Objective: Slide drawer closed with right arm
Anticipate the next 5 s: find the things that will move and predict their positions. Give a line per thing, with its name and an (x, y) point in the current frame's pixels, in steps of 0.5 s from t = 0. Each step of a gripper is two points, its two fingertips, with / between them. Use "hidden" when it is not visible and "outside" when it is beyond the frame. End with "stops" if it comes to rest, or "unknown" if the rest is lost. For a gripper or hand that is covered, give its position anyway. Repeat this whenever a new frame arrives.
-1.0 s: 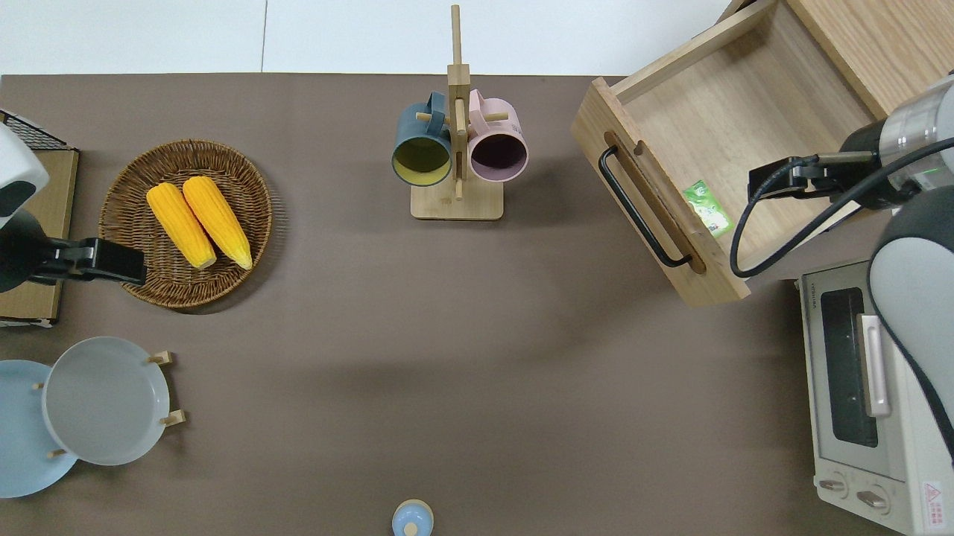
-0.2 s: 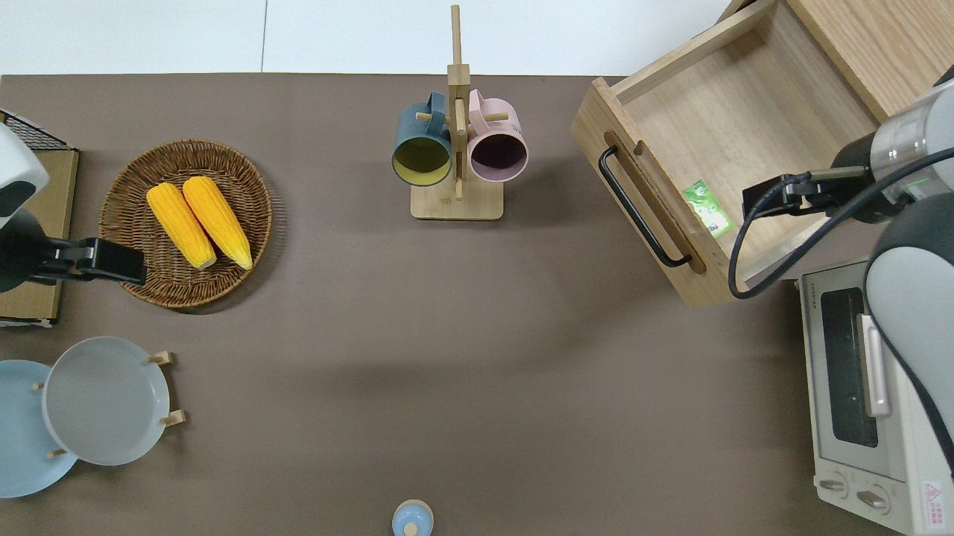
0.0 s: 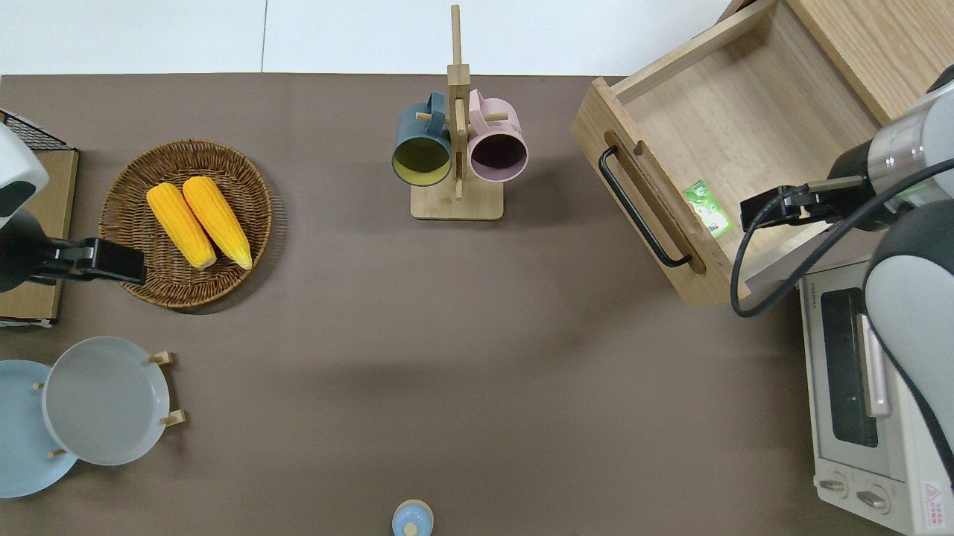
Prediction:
right gripper: (741, 205)/(744, 223) (757, 208)/(760, 227) (781, 206)/(784, 227) (796, 205)/(799, 225) (811, 204)/(814, 223) (680, 228)/(682, 249) (656, 230)/(658, 251) (595, 237)/(601, 252) (619, 222)/(626, 236) (637, 204)/(645, 217) (659, 185)/(666, 199)

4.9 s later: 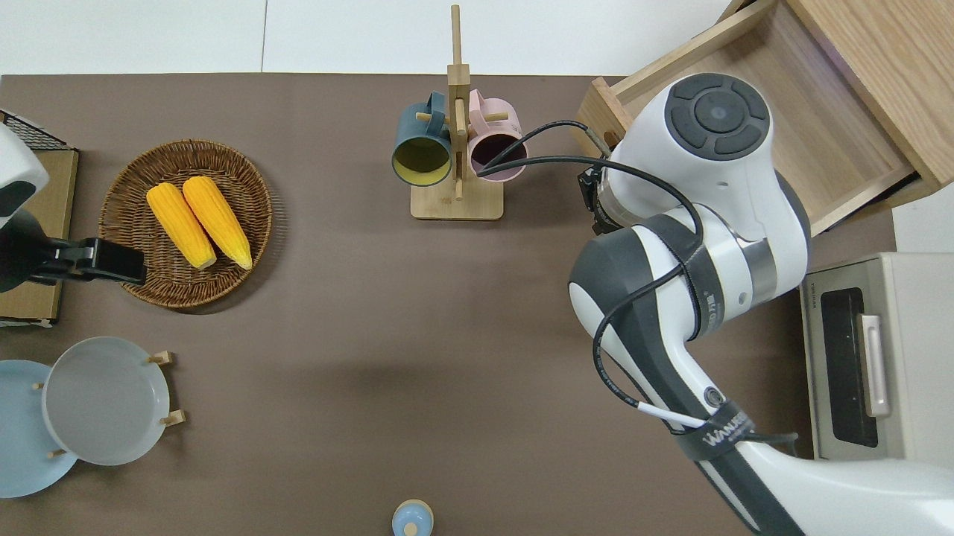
wooden drawer with black handle: (733, 152) (742, 146) (769, 130) (785, 119) (817, 97) (837, 85) (851, 77) (865, 69) stops
right gripper: (656, 188)/(663, 201) (667, 179)/(675, 193) (699, 160)/(707, 174) (719, 149)/(726, 162) (761, 126)/(768, 140) (786, 114)/(793, 127) (803, 107)/(810, 120) (819, 100)/(827, 113) (822, 98)/(829, 112) (782, 117)/(790, 130) (758, 147)/(764, 161)

